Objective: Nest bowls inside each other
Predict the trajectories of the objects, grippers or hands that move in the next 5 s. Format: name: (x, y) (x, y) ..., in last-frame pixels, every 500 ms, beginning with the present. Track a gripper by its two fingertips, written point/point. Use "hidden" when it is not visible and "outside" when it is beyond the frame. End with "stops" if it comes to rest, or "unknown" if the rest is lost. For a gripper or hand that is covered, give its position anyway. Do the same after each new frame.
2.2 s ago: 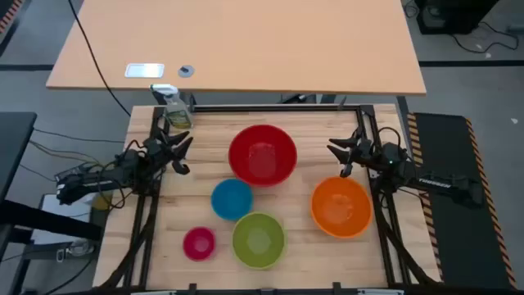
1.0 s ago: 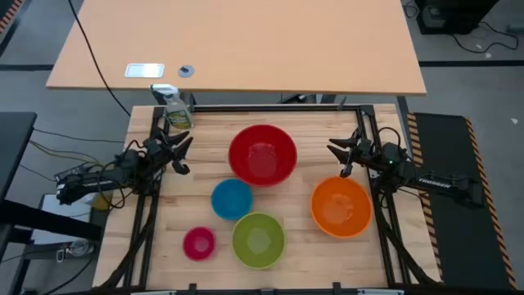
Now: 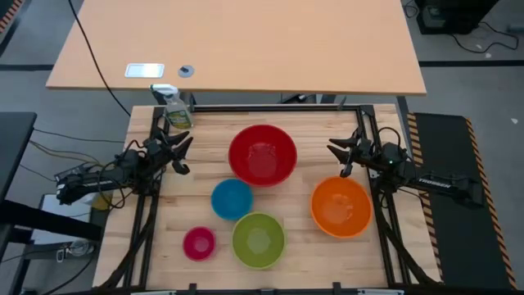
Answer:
orange bowl: (341, 207) (341, 207) (341, 207) (341, 207) (341, 207) (341, 207) (341, 207) (341, 207) (341, 207) (308, 187) (273, 163)
robot's left gripper: (190, 133)/(193, 138) (186, 131)/(188, 135) (179, 127)/(178, 130) (176, 126)/(173, 128) (178, 126)/(175, 127) (200, 137)/(202, 139) (207, 141)/(213, 148) (211, 140)/(217, 148) (211, 140)/(217, 147) (213, 138)/(219, 145) (219, 131)/(224, 138)
robot's right gripper: (327, 145)/(329, 140) (327, 145)/(329, 140) (327, 145)/(329, 140) (343, 129)/(343, 126) (353, 123)/(350, 122) (325, 150)/(325, 149) (345, 181)/(346, 177) (341, 182)/(344, 173) (342, 184)/(343, 182) (329, 180)/(329, 180) (283, 143)/(283, 143)

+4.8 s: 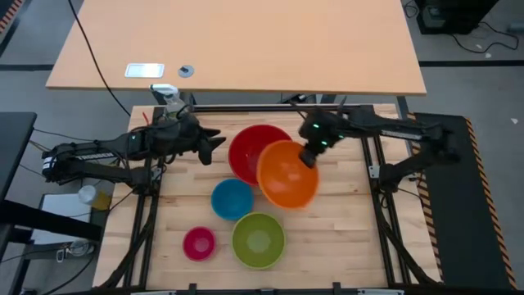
orange bowl: (287, 175) (258, 152) (260, 156) (262, 155) (266, 153) stops
green bowl: (259, 240) (259, 240) (259, 240) (259, 240) (259, 240) (259, 240) (259, 240) (259, 240) (261, 237) (267, 241) (273, 231)
robot's left gripper: (221, 131)/(226, 138) (211, 127)/(216, 135) stops
robot's right gripper: (299, 157)/(299, 157) (274, 138)/(274, 138) (278, 142)/(278, 142) (279, 141)/(282, 138) (280, 134)/(283, 130) (263, 201)/(264, 195) (265, 221)/(269, 210) (267, 221)/(270, 212) (270, 219)/(272, 214) (271, 220)/(271, 220) (279, 212)/(279, 211)

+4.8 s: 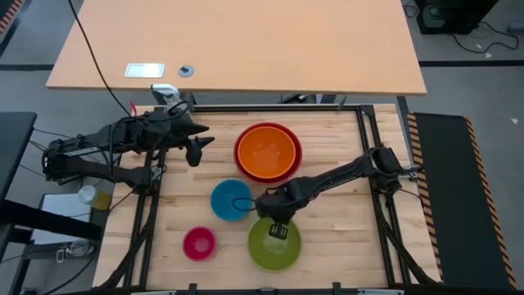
green bowl: (274, 243) (272, 213) (270, 193) (268, 173) (266, 157) (268, 154) stops
robot's left gripper: (209, 129)/(214, 138) (209, 129)/(214, 137) (208, 130)/(214, 136) (206, 124)/(212, 130) (204, 122)/(212, 127) (204, 123)/(211, 128) (206, 126)/(213, 132) (206, 145)/(210, 154) (198, 137)/(202, 148) (194, 132)/(197, 143) (202, 135)/(206, 147)
robot's right gripper: (278, 219)/(278, 219) (272, 189)/(272, 189) (273, 138)/(273, 138) (270, 127)/(270, 127) (274, 141)/(274, 140) (276, 142)/(278, 138) (278, 137)/(282, 131) (252, 158)/(254, 151) (235, 189)/(237, 179) (247, 215)/(243, 204) (246, 223)/(241, 213)

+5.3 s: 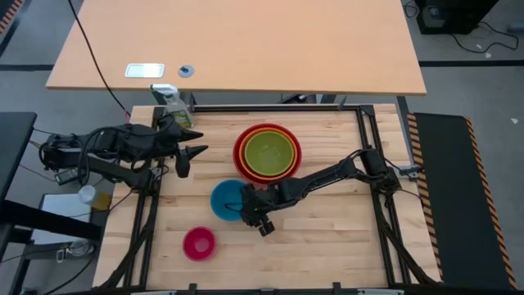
blue bowl: (232, 200) (236, 198) (231, 187) (222, 175) (253, 143) (267, 147) (271, 151) stops
robot's left gripper: (203, 135)/(208, 146) (204, 135)/(208, 146) (204, 135)/(208, 146) (204, 133)/(208, 145) (204, 128)/(209, 140) (204, 128)/(208, 139) (204, 128)/(208, 139) (201, 155)/(205, 164) (196, 206)/(199, 216) (200, 225)/(202, 235) (199, 234)/(200, 238)
robot's right gripper: (246, 221)/(242, 212) (248, 216)/(245, 211) (244, 214)/(243, 214) (229, 195)/(229, 194) (256, 162)/(256, 162) (267, 165)/(267, 164) (270, 169)/(270, 167) (272, 169)/(271, 161) (279, 147)/(280, 138) (297, 139)/(298, 129) (298, 144)/(299, 135)

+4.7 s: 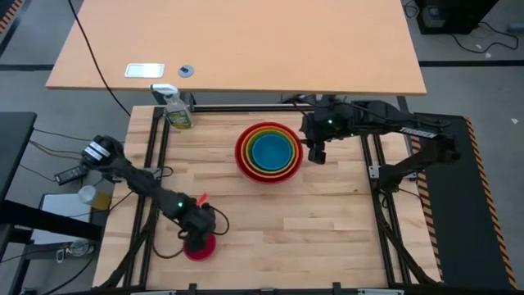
small pink bowl: (199, 243) (201, 250) (209, 237) (242, 191) (260, 166) (269, 155) (271, 152) stops
robot's left gripper: (197, 227)/(199, 238) (202, 238)/(202, 238) (209, 225)/(209, 225) (238, 182)/(238, 182) (268, 142)/(268, 142) (267, 146)/(268, 147) (269, 136)/(272, 145) (266, 124)/(269, 132) (240, 132)/(243, 139) (223, 136)/(226, 142) (210, 139)/(212, 143)
robot's right gripper: (298, 141)/(300, 132) (298, 144)/(299, 134) (298, 135)/(300, 126) (305, 128)/(308, 119) (307, 128)/(310, 119) (308, 125)/(312, 116) (309, 126)/(312, 117) (317, 123)/(320, 117) (318, 132)/(319, 129) (333, 133)/(334, 130) (339, 134)/(340, 132)

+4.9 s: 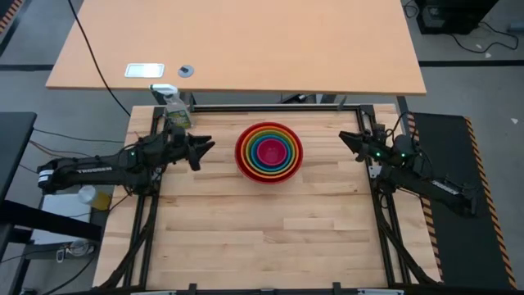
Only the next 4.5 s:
robot's left gripper: (212, 138)/(215, 143) (206, 146)/(208, 150) (204, 149)/(207, 151) stops
robot's right gripper: (338, 134)/(339, 132) (338, 134)/(339, 133) (329, 148)/(329, 147) (329, 154)/(328, 153) (327, 151)/(328, 147) stops

